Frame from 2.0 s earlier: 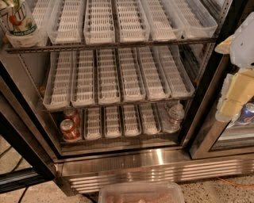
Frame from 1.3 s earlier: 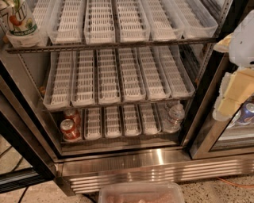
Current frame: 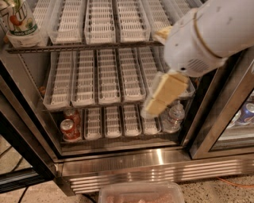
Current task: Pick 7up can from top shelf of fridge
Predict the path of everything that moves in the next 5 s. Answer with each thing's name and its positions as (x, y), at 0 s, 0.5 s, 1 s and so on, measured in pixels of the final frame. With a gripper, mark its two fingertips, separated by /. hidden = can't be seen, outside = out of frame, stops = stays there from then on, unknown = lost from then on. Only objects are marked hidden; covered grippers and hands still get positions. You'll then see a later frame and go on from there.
robot gripper with yellow fingers: (146, 116)/(155, 34) (109, 104)/(123, 22) (79, 92)/(97, 2) (73, 91)/(95, 0) (58, 92)/(90, 9) (37, 91)/(81, 14) (20, 88)/(72, 12) (15, 89)/(66, 8) (12, 75)/(50, 12) (9, 59)/(36, 15) (7, 55)/(34, 11)

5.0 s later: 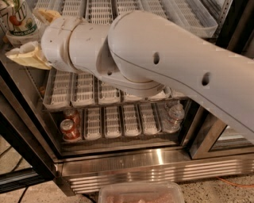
robot gripper with yellow fingers: (7, 55)/(34, 11) (13, 48)/(38, 10) (14, 44)/(39, 9) (14, 41)/(39, 7) (8, 36)/(35, 4) (6, 32)/(32, 2) (4, 27)/(29, 0) (3, 25)/(28, 0) (2, 23)/(28, 0) (1, 23)/(27, 0) (0, 34)/(27, 0)

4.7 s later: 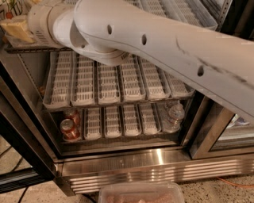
7up can: (16, 16) (18, 18) (19, 18) (19, 17) (18, 16) (15, 12) (14, 5) (23, 5) (44, 14) (66, 24) (79, 34)
robot gripper with yellow fingers: (0, 23)/(27, 0) (0, 40)/(27, 0) (0, 34)/(26, 0) (0, 22)/(24, 0) (0, 21)/(24, 0) (0, 15)/(21, 0) (0, 6)/(20, 0) (6, 5)/(28, 0) (26, 15)/(48, 2) (45, 25)/(68, 3) (58, 38)/(81, 10)

